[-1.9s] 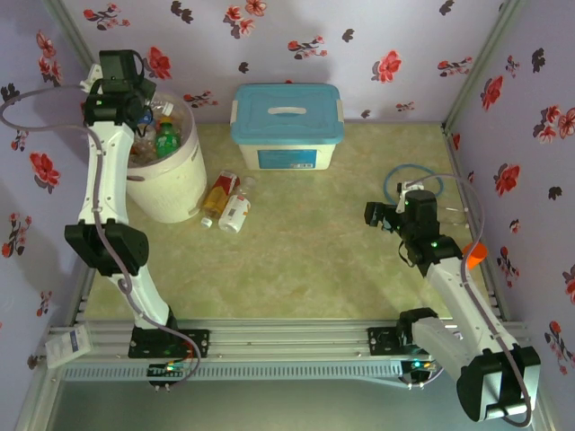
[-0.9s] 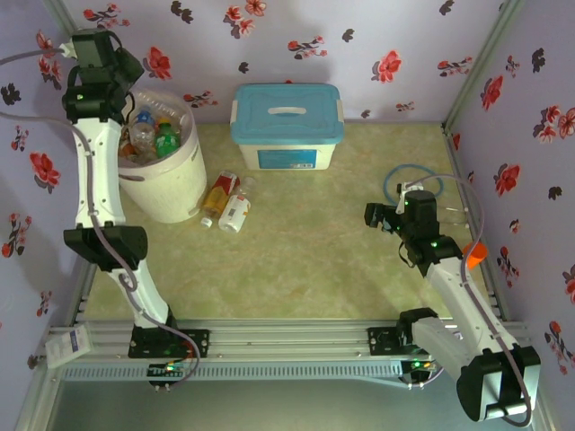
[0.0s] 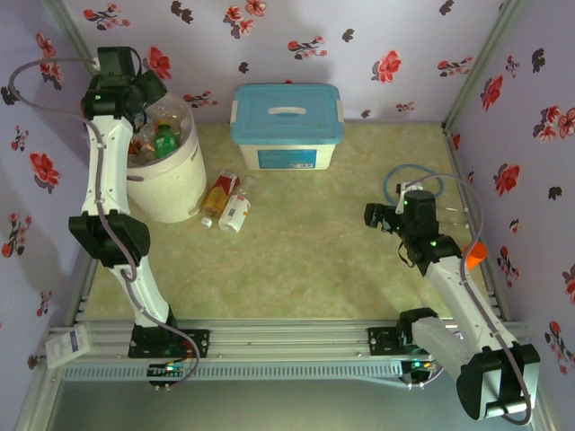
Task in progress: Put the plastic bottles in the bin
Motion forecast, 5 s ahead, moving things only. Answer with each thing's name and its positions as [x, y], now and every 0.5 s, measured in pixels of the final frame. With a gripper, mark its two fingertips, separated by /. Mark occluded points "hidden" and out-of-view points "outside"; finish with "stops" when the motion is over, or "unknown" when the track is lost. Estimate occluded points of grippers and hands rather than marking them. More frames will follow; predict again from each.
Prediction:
clear bottle with white label: [236, 207] [236, 207] [236, 207] [236, 207] [238, 207] [242, 209] [242, 190] [190, 148] [122, 125] [126, 137] hidden
robot's left gripper: [133, 100]/[153, 86] [149, 82]/[188, 78] [220, 157]/[251, 170] [222, 193]/[249, 206] [226, 206]/[250, 217] [234, 210]/[253, 219] [238, 194]/[257, 201] [172, 127]/[197, 127] [107, 125]/[128, 114] [111, 140]/[134, 122] [99, 133]/[121, 119]

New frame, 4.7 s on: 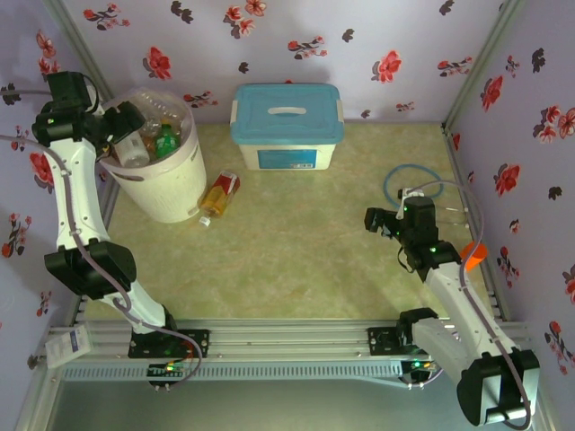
amber bottle with red label: [219, 197] [219, 197] [219, 197] [219, 197] [219, 197] [219, 197] [218, 198] [246, 209] [246, 209] [247, 212] [250, 192]
robot's left gripper: [109, 141]/[135, 121] [108, 136]/[127, 126] [101, 138]/[122, 128] [171, 110]/[206, 117] [232, 147]/[258, 169] [215, 180]/[239, 195] [213, 190]/[238, 200] [238, 201]/[264, 210] [233, 199]/[261, 208] [239, 208]/[258, 214] [240, 184]/[260, 190]

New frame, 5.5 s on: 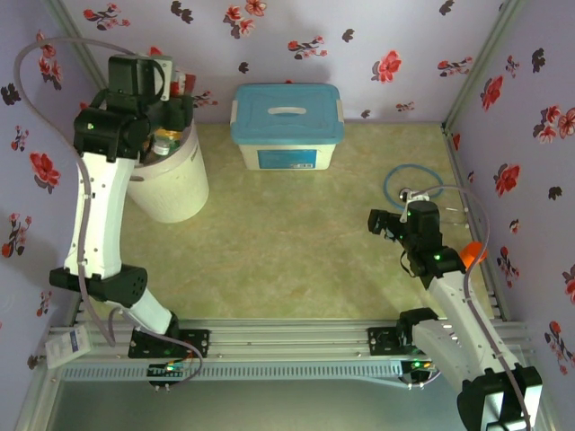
amber bottle with red label: [173, 111] [167, 124] [161, 136] [158, 141] [157, 142] hidden hidden [152, 144] [152, 144] [153, 139] [154, 135]
robot's left gripper: [160, 103]/[184, 106] [146, 126]/[168, 132] [132, 124]/[170, 132] [142, 103]/[170, 103] [147, 118]/[167, 117] [134, 115]/[171, 111] [167, 131]/[208, 141] [175, 210]/[210, 213] [148, 212]/[182, 206] [149, 211]/[182, 206] [153, 206]/[185, 201]
robot's right gripper: [378, 213]/[410, 219] [377, 213]/[409, 219] [376, 212]/[408, 218] [376, 212]/[408, 218] [377, 211]/[409, 217] [377, 211]/[409, 217] [376, 212]/[408, 218] [385, 205]/[418, 212] [389, 213]/[422, 219] [387, 203]/[419, 207] [392, 200]/[423, 207]

